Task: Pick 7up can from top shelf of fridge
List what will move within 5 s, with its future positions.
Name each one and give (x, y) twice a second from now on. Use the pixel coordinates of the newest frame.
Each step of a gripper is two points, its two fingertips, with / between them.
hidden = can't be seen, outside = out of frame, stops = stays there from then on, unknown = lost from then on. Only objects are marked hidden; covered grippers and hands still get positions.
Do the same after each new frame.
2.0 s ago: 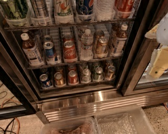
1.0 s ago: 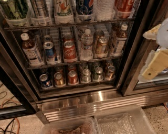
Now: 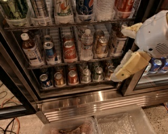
robot gripper with yellow fingers: (112, 79)/(122, 31) (103, 75)/(116, 29) (94, 71)/(111, 27) (84, 66)/(105, 24) (71, 58)/(98, 21) (64, 52)/(94, 19) (59, 51)/(91, 18) (53, 48)/(87, 19) (45, 43)/(83, 18) (37, 37)/(78, 14) (35, 33)/(77, 11)

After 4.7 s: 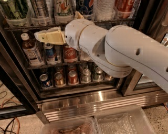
robot gripper with yellow fingers: (35, 35)/(77, 12) (35, 32)/(77, 10) (34, 30)/(76, 8) (40, 24)/(72, 8) (43, 22)/(70, 7) (46, 18)/(73, 5) (49, 17)/(76, 5) (48, 16)/(74, 4) (48, 16)/(72, 4) (48, 15)/(73, 3) (49, 12)/(73, 0)

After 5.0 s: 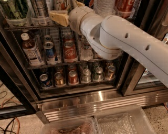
white and green 7up can: (63, 8) (63, 8) (62, 8) (62, 8) (61, 8) (61, 7) (61, 6) (62, 5) (62, 5) stops
robot gripper with yellow fingers: (49, 12)/(73, 0) (49, 12)/(72, 1) (50, 11)/(71, 2) (51, 10)/(70, 2) (51, 10)/(69, 2) (51, 10)/(69, 2) (51, 8)/(70, 1) (52, 7)/(71, 0) (52, 6)/(72, 0) stops

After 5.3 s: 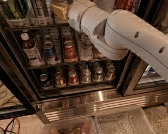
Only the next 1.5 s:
white and green 7up can: (61, 3) (62, 6) (63, 12) (65, 16)
robot gripper with yellow fingers: (51, 4)/(71, 0) (51, 9)/(72, 0) (51, 19)/(74, 6) (51, 26)/(75, 12)

